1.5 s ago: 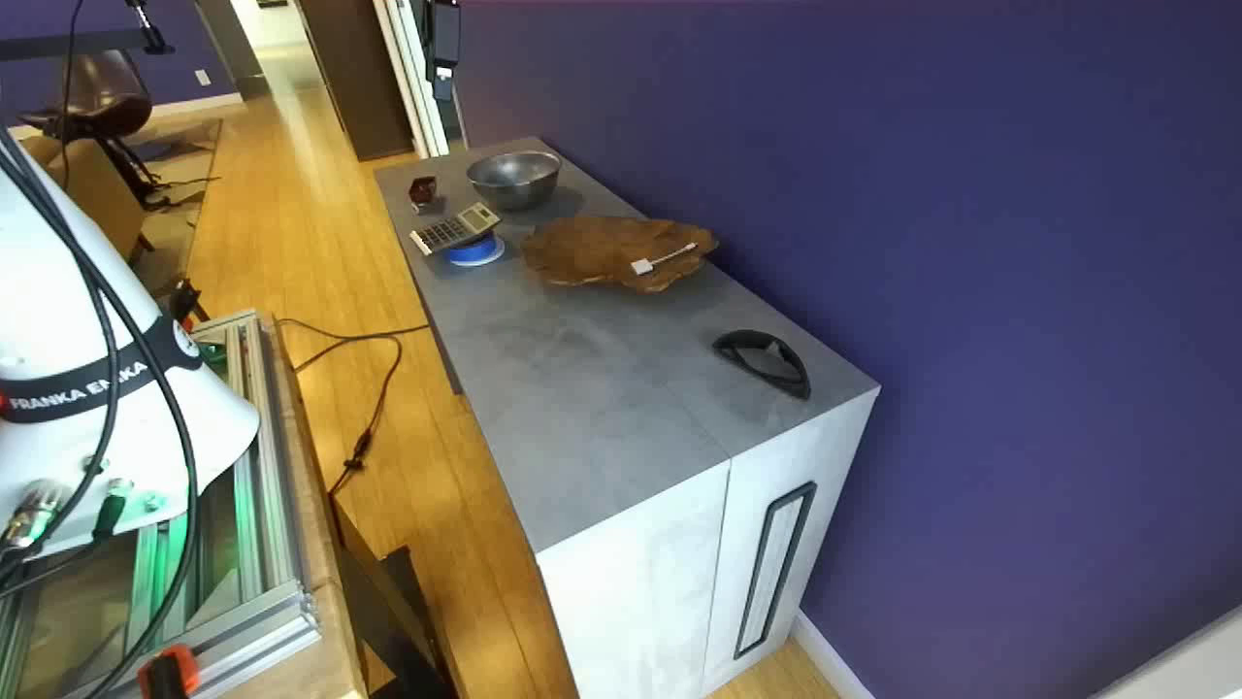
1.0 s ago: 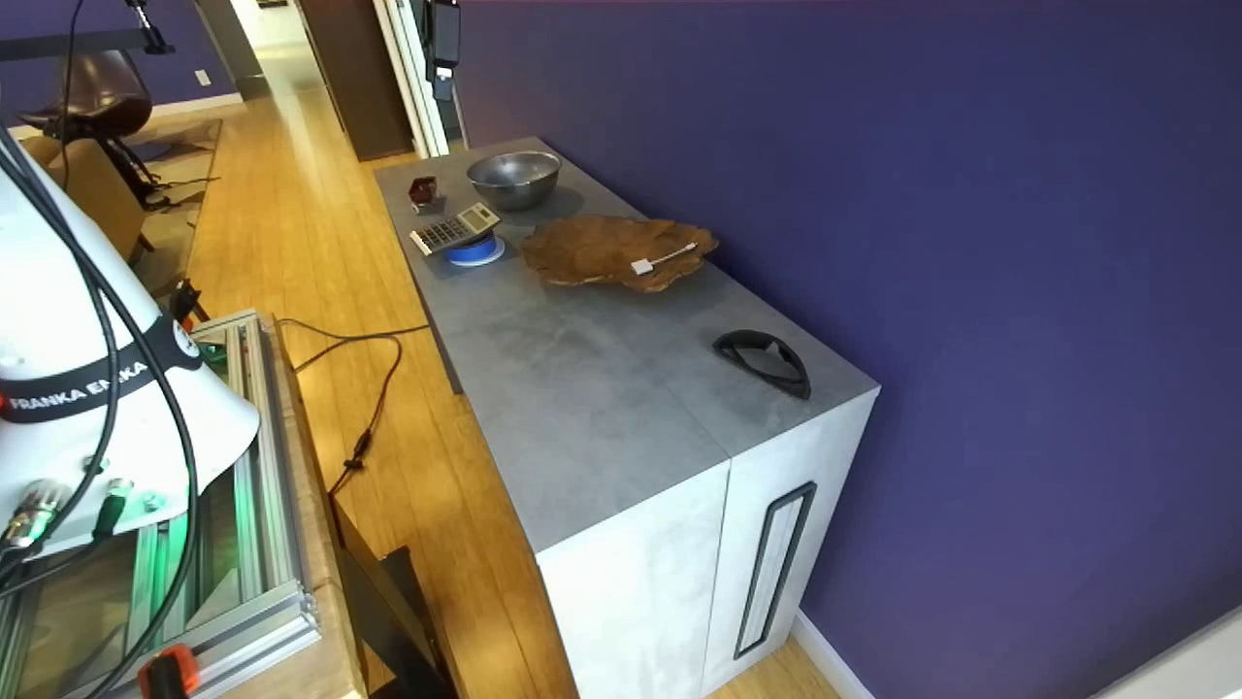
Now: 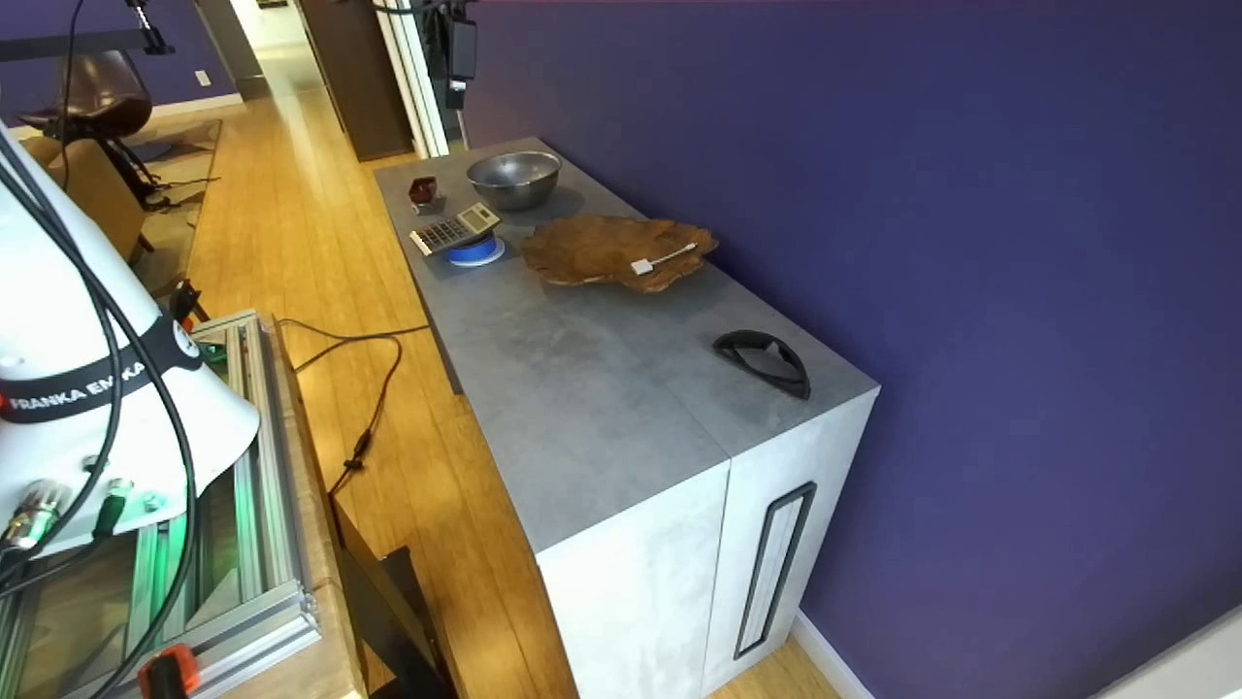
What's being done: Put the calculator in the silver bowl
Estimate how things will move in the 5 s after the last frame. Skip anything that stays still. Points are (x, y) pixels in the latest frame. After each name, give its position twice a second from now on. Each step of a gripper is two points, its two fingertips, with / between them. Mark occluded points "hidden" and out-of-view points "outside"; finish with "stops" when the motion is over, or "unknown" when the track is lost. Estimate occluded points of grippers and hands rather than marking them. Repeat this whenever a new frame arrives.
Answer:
gripper: (455, 108)/(439, 81) (438, 194)/(421, 153) (431, 231)/(414, 189) (442, 242)/(416, 190) (434, 273)/(405, 219) (455, 252)/(437, 195) (448, 253)/(440, 197) (446, 259)/(434, 205) (440, 262)/(426, 214) (443, 267)/(430, 222) (431, 253)/(426, 234)

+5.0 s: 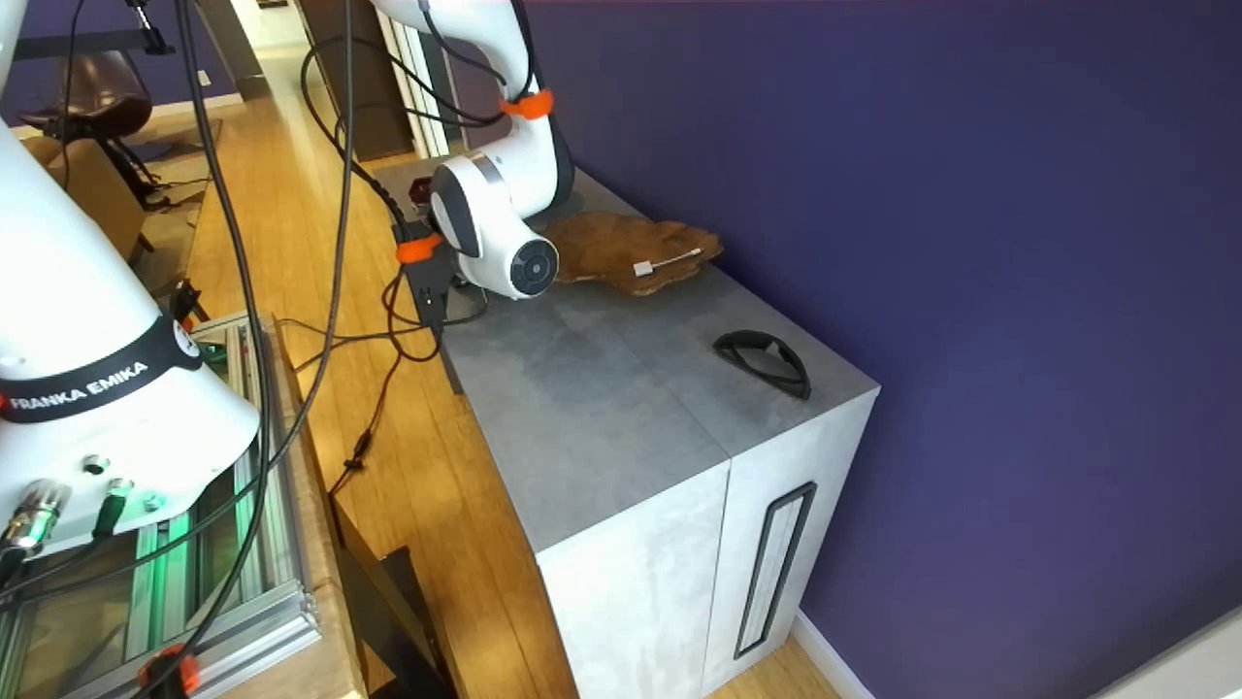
grey calculator: hidden hidden hidden (460, 184) (453, 134) (489, 130) (502, 135) (496, 134) (496, 131) (501, 126) (512, 136)
gripper: (431, 253)/(426, 234) (426, 244)/(424, 235) (423, 227)/(420, 218) (418, 198)/(415, 189) (433, 121)/(430, 112) (469, 148)/(466, 139) (469, 151)/(466, 144) (466, 150)/(463, 143) (464, 137)/(461, 131) (472, 133)/(469, 127) (484, 135)/(483, 130)

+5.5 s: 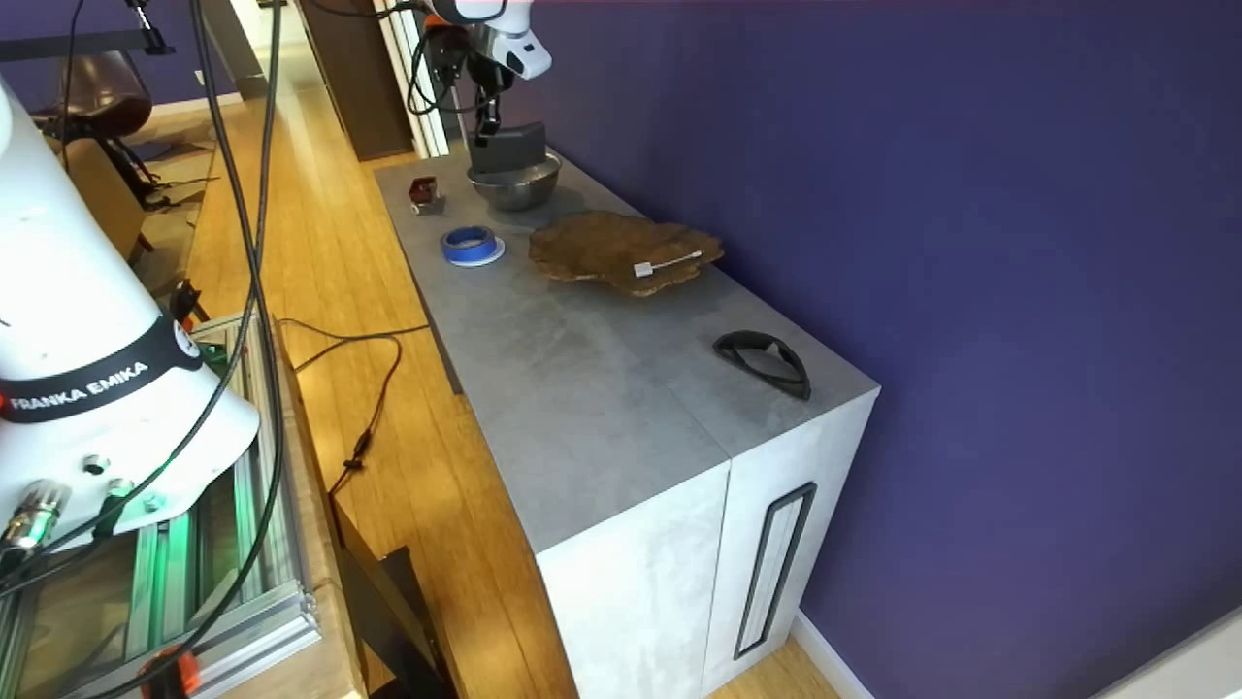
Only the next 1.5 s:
gripper: (481, 146)/(480, 140) (496, 161)/(495, 156) (493, 173)/(493, 165) (495, 161)/(494, 140)

